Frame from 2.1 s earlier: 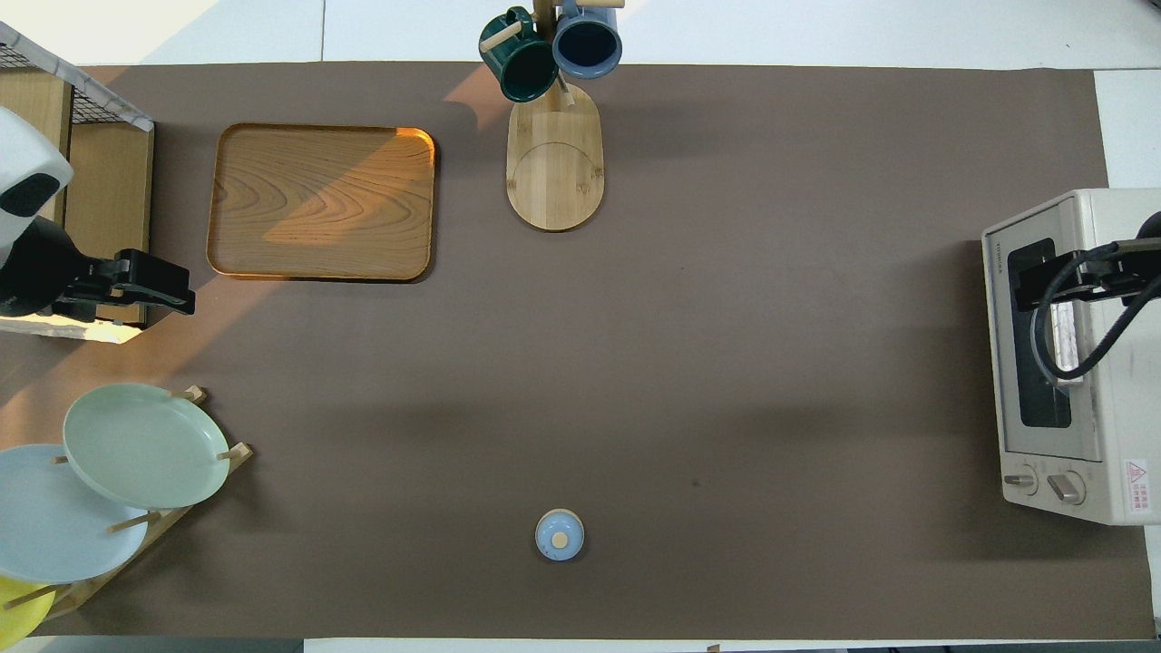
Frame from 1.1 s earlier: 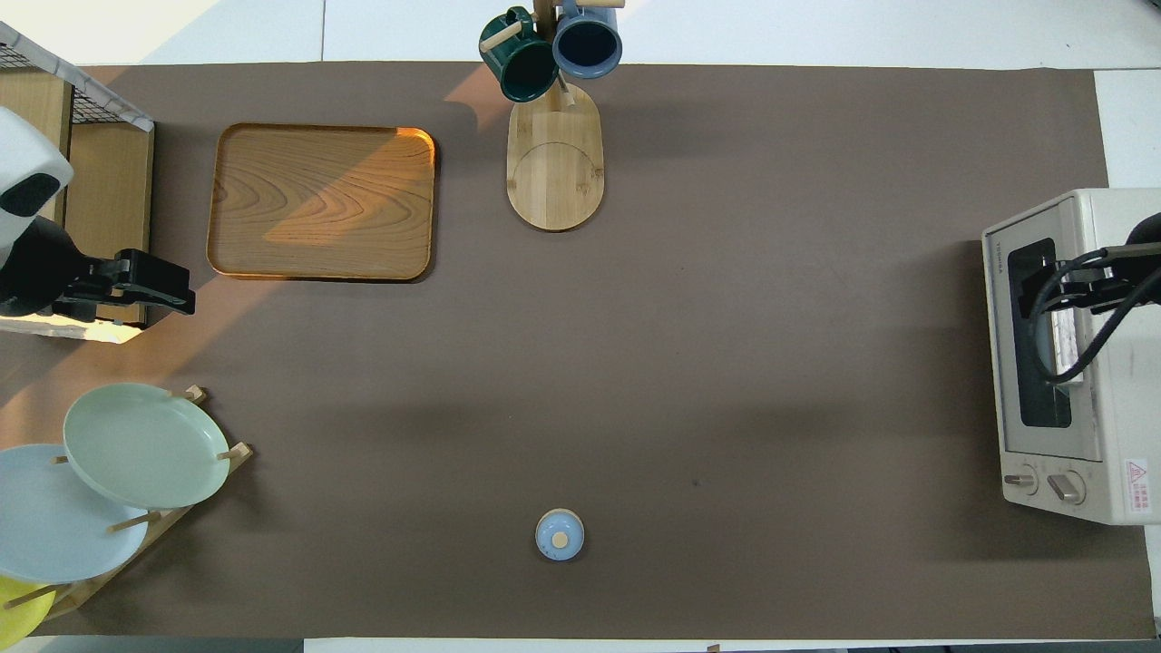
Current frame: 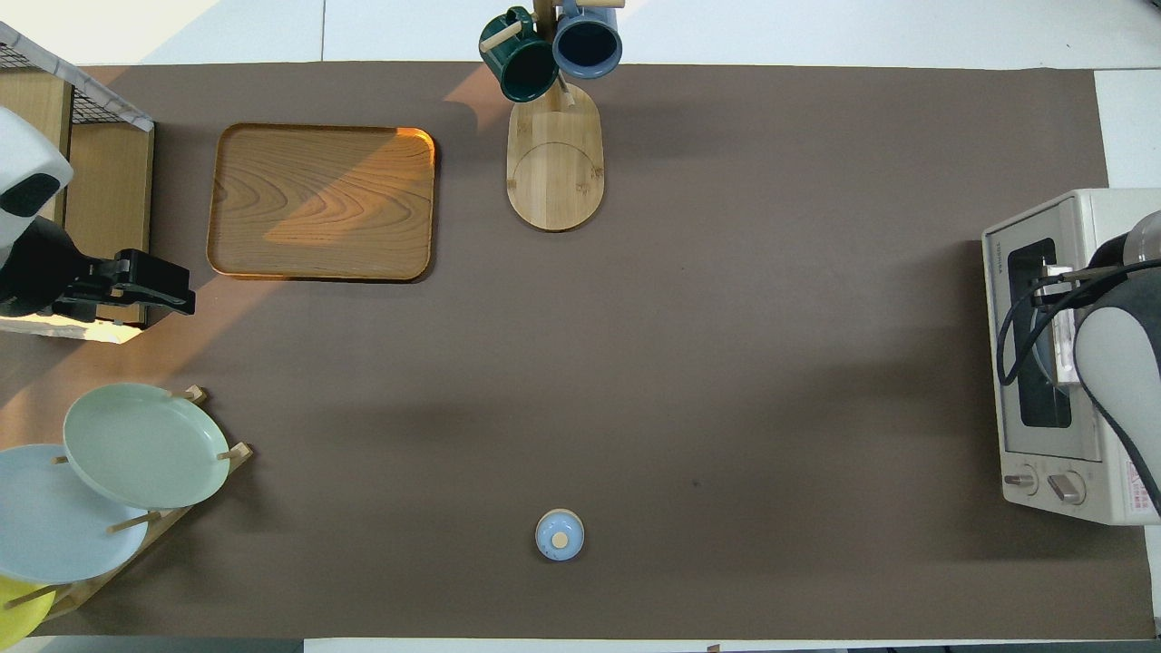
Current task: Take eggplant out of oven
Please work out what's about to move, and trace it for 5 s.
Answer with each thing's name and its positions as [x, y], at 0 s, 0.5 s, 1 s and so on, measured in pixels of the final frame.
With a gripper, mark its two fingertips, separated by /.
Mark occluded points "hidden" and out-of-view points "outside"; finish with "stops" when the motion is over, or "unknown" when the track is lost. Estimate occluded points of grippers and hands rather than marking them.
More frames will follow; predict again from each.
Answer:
oven door with glass window: [1041, 330] [1041, 330] [1041, 330] [1041, 330] [1041, 330] [1032, 330] [992, 333] [956, 337] [944, 339] stops
robot's right gripper: [1050, 302]/[1050, 302] [1041, 323]/[1040, 323] [1029, 322]/[1029, 322] [1061, 317]/[1060, 317] [1067, 332]/[1066, 333] [1054, 336]/[1054, 336] [956, 337]/[955, 337] [894, 332]/[894, 332] [873, 336]/[873, 336] [867, 337]/[867, 337] [854, 331]/[854, 331]

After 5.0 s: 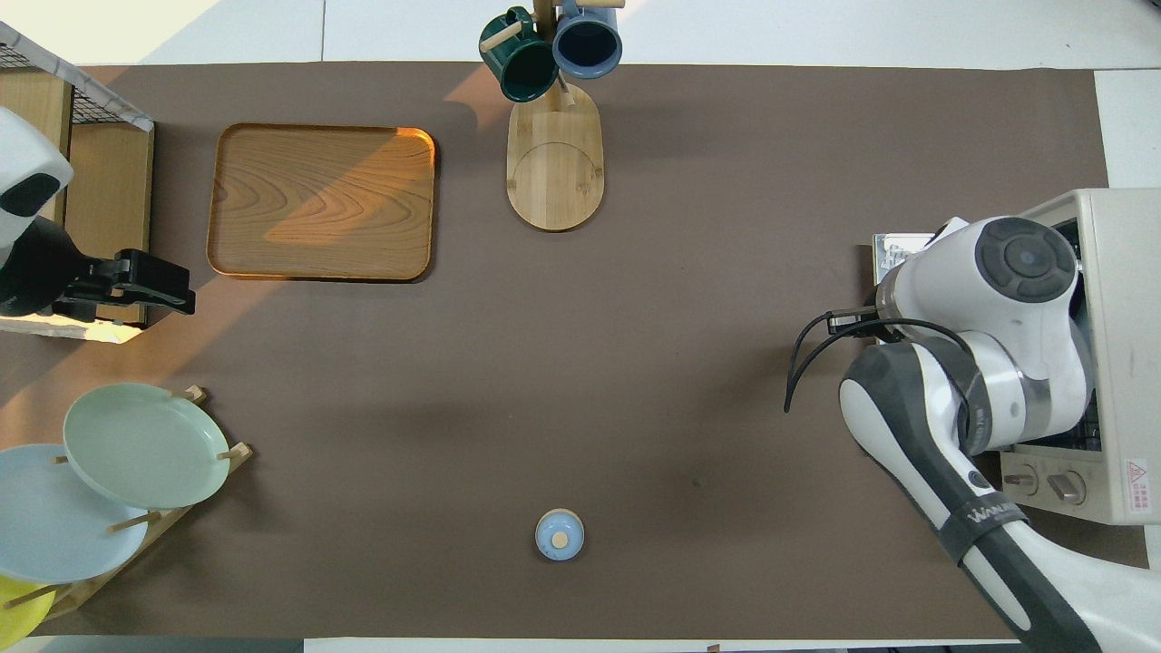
purple eggplant: hidden hidden hidden hidden hidden hidden [643, 349] [586, 350] [568, 350] stops
light blue plate: [1076, 341] hidden hidden [1019, 328] [960, 319] [772, 336] [617, 348] [562, 349] stops
robot's left gripper: [183, 301]/[89, 310] [183, 301]/[89, 310] [183, 301]/[89, 310] [183, 301]/[89, 310] [184, 300]/[90, 309] [189, 290]/[95, 298] [189, 283]/[95, 291] [187, 280]/[93, 288] [188, 275]/[94, 283] [204, 273]/[111, 279] [380, 282]/[298, 277]
robot's right gripper: [859, 329]/[858, 329] [974, 309]/[916, 319] [972, 333]/[921, 342] [968, 352]/[933, 359] [905, 338]/[903, 339] [707, 356]/[706, 357] [530, 382]/[528, 382] [504, 368]/[503, 369] [515, 350]/[485, 355] [648, 307]/[635, 310] [814, 317]/[813, 317]

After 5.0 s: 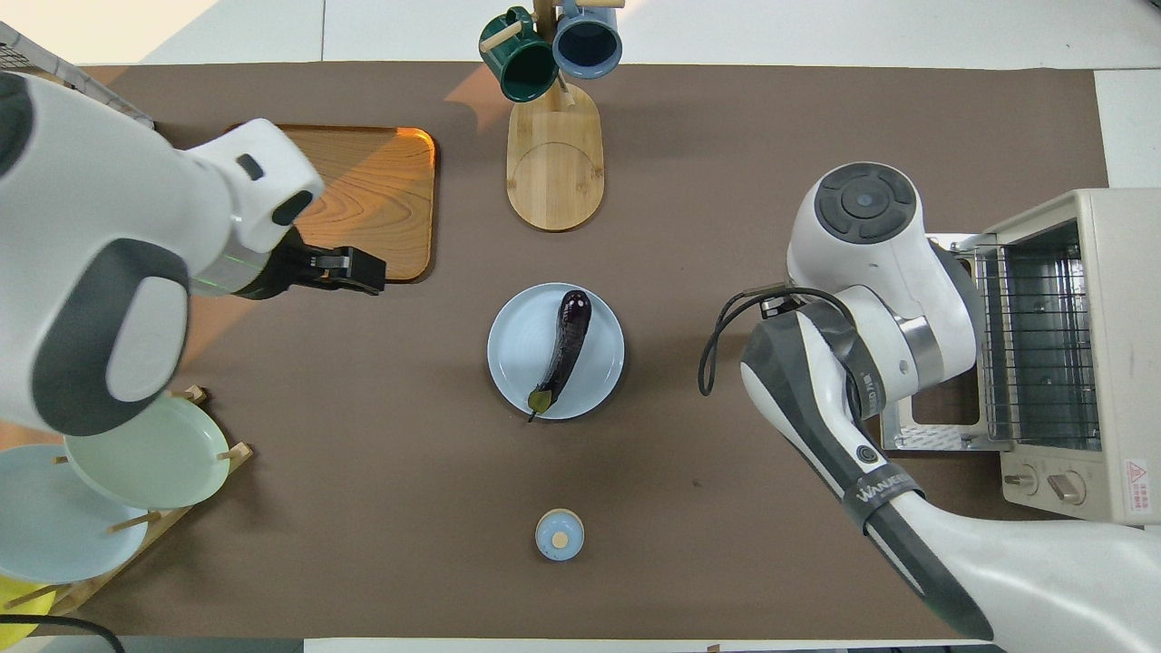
purple eggplant: [564, 350] [563, 350] [559, 350] hidden hidden [526, 334] [400, 248] [325, 200] stops
oven door with glass window: [938, 341] [938, 341] [939, 341] [973, 337] [1030, 331] [1041, 330] stops
robot's left gripper: [367, 280]/[283, 277] [534, 305]/[464, 291] [580, 333]/[518, 314] [582, 344]/[523, 325] [570, 343]/[538, 331] [564, 334]/[544, 328] [410, 225]/[387, 225] [339, 188]/[319, 191] [338, 188]/[318, 191] [345, 178]/[291, 184] [245, 163]/[167, 171]
robot's right gripper: [809, 315]/[808, 316] [851, 338]/[850, 338] [867, 338]/[866, 338] [896, 333]/[895, 333] [1049, 321]/[1048, 322] [1048, 332]/[1048, 333] [1081, 324]/[1028, 334] [1093, 302]/[1001, 315] [1105, 291]/[1012, 303] [1121, 304]/[1027, 313] [1138, 312]/[1042, 320]

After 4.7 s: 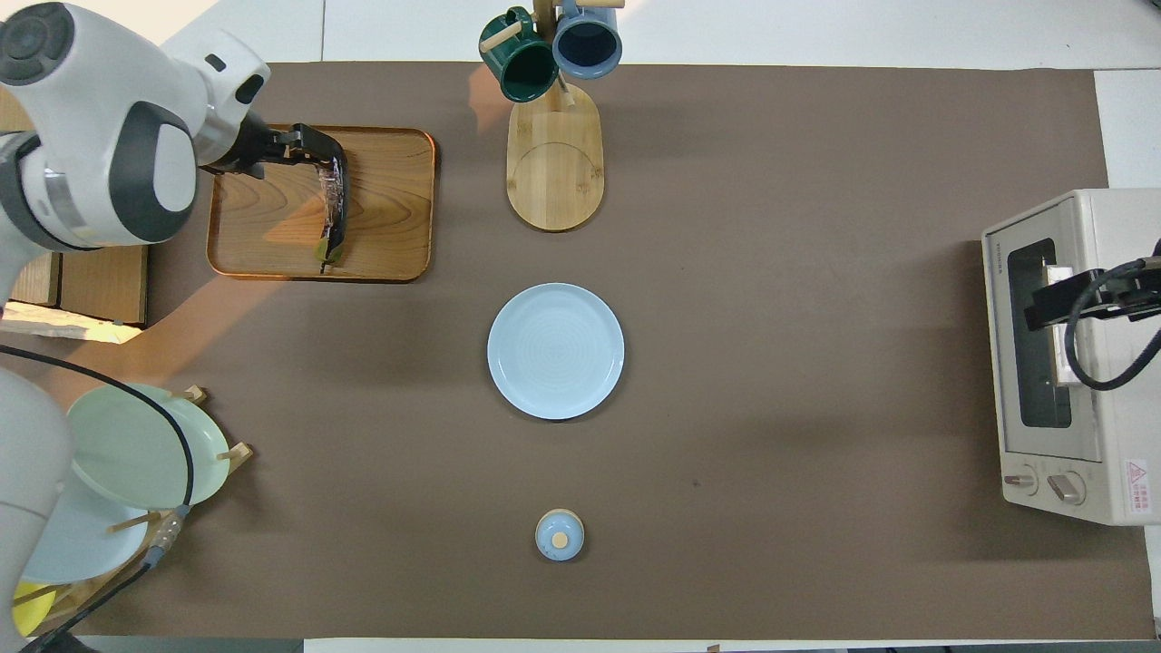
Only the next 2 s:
robot's left gripper: [326, 160]/[262, 168] [201, 187]/[113, 194] [165, 262]/[69, 276] [208, 308]/[116, 322] [197, 294]/[102, 309]

